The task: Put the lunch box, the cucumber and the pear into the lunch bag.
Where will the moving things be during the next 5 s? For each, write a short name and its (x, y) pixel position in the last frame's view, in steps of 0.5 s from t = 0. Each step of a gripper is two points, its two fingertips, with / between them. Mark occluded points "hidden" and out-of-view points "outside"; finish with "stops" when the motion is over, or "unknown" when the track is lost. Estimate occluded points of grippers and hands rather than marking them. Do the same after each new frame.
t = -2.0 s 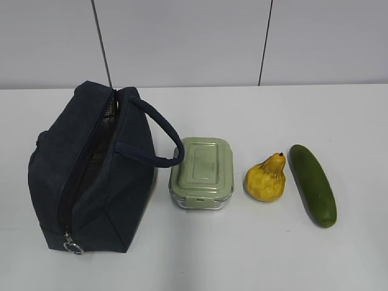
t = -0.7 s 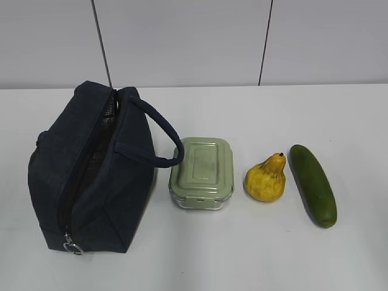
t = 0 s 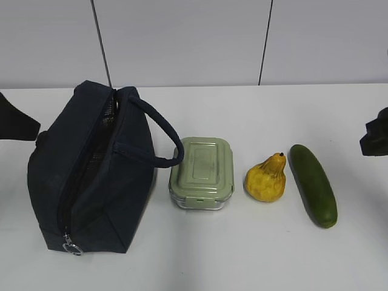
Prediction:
green cucumber: (313, 186) (313, 186) (313, 186) (316, 186) (318, 187) (259, 116) (153, 55) (100, 94) (122, 137) (121, 145) hidden
robot's left gripper: (18, 127)/(32, 129) (36, 144)/(50, 147) (54, 162)/(58, 162) stops
robot's right gripper: (364, 149)/outside (342, 145)/(369, 142) (328, 161)/(354, 159) (304, 161)/(332, 158) (300, 193)/(324, 191) (293, 118)/(313, 118) (97, 43)/(120, 52) (77, 105)/(98, 109) (107, 150)/(128, 148) (94, 136)/(126, 132) (182, 95)/(210, 80)

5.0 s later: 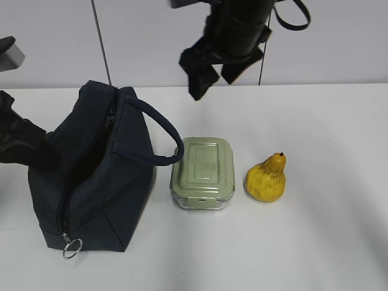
yellow pear: (266, 179) (266, 179) (266, 177) (244, 151) (132, 80) (98, 130) (102, 165) hidden hidden hidden hidden
robot's right gripper: (191, 95)/(219, 81) (263, 148)/(290, 143) (254, 168)/(278, 165) (268, 147)/(278, 146) (126, 66)/(137, 65) (115, 131)/(125, 126) (108, 124)/(135, 115) (225, 134)/(244, 141) (227, 162)/(243, 172) (211, 161)/(228, 170) (209, 167)/(226, 175)

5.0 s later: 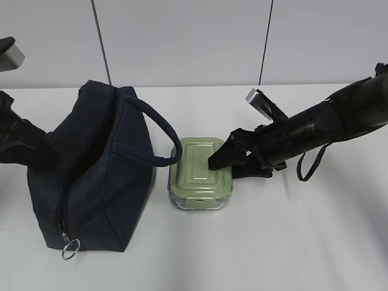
dark blue lunch bag: (93, 169) (93, 169) (93, 169) (93, 169) (94, 169) (101, 168) (99, 169) (97, 170) (97, 166) (99, 161) (131, 149)
green-lidded lunch box: (201, 173) (196, 174) (206, 159) (196, 92) (82, 53) (132, 136) (126, 151) (117, 156) (112, 160) (109, 165) (135, 156)
yellow pear: hidden hidden hidden hidden hidden (115, 167) hidden hidden hidden (123, 153) hidden
robot's left gripper: (54, 161)/(55, 161) (54, 161)/(55, 161) (54, 162)/(54, 162) (54, 162)/(54, 162) (54, 162)/(54, 162) (54, 162)/(55, 162) (54, 162)/(55, 162) (55, 160)/(55, 160) (55, 160)/(55, 160) (55, 159)/(55, 159) (81, 122)/(81, 122)
robot's right gripper: (209, 167)/(226, 175) (206, 177)/(220, 185) (226, 168)/(236, 175) (222, 87)/(232, 95) (98, 52)/(117, 57) (144, 137)/(160, 133) (135, 152)/(151, 147) (94, 120)/(121, 115) (133, 132)/(159, 124) (146, 141)/(147, 141) (179, 111)/(180, 111)

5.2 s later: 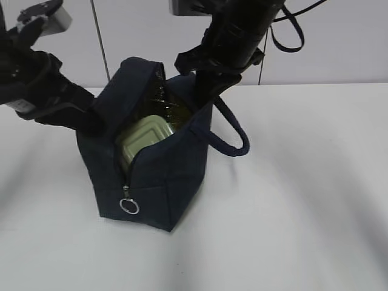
dark blue lunch bag: (147, 144) (168, 155) stops
green-lidded lunch box: (149, 150) (172, 158) stops
robot's left gripper: (99, 125)/(99, 125) (131, 129)/(132, 129) (116, 125)/(131, 127) (80, 113)/(96, 117) (46, 119)/(64, 125) (45, 124)/(61, 130) stops
robot's right gripper: (198, 103)/(198, 103) (228, 134)/(230, 133) (202, 101)/(222, 97) (165, 109)/(188, 100) (128, 251)/(149, 223) (141, 286)/(155, 265) outside/(150, 272) (129, 269)/(144, 251) (130, 268)/(143, 251) (149, 252)/(168, 233) (140, 254)/(159, 235)

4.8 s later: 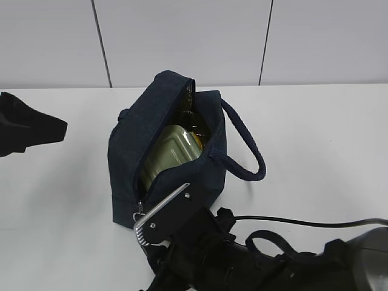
robot's left gripper: (46, 124)/(60, 129) (47, 124)/(60, 129) (46, 124)/(60, 128) (47, 124)/(60, 128) (47, 123)/(60, 128) (47, 123)/(60, 128) (47, 123)/(60, 128) (47, 122)/(60, 126) (62, 141)/(74, 146) (83, 135)/(93, 147) (109, 168)/(116, 181)
robot's right gripper: (147, 255)/(166, 236) (134, 243)/(153, 225) (128, 235)/(146, 219) (130, 237)/(144, 224) (133, 240)/(145, 229) (134, 238)/(143, 230) (141, 237)/(141, 237) (140, 226)/(140, 226) (140, 200)/(140, 200) (143, 195)/(143, 195) (142, 201)/(142, 201)

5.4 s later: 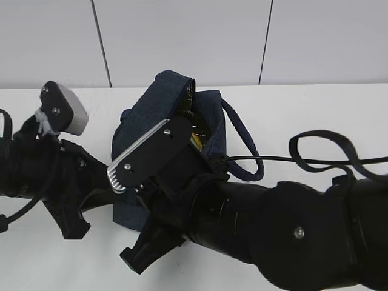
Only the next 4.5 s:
dark blue lunch bag: (169, 158) (170, 158) (171, 159) (173, 158) (175, 157) (177, 156) (176, 157) (175, 159) stops
robot's left gripper: (119, 176)/(126, 190) (130, 187)/(130, 187) (131, 187)/(131, 188) (132, 187)/(132, 187) (133, 186)/(133, 187) (132, 186)/(132, 186) (132, 188)/(132, 188) (131, 191)/(131, 191) (128, 194)/(128, 194) (116, 179)/(128, 194)
robot's right gripper: (142, 202)/(142, 202) (137, 195)/(137, 195) (136, 143)/(136, 143) (165, 89)/(166, 89) (167, 78)/(167, 78) (179, 64)/(179, 64) (197, 50)/(198, 50) (203, 58)/(203, 58) (206, 72)/(206, 72) (198, 28)/(225, 24)

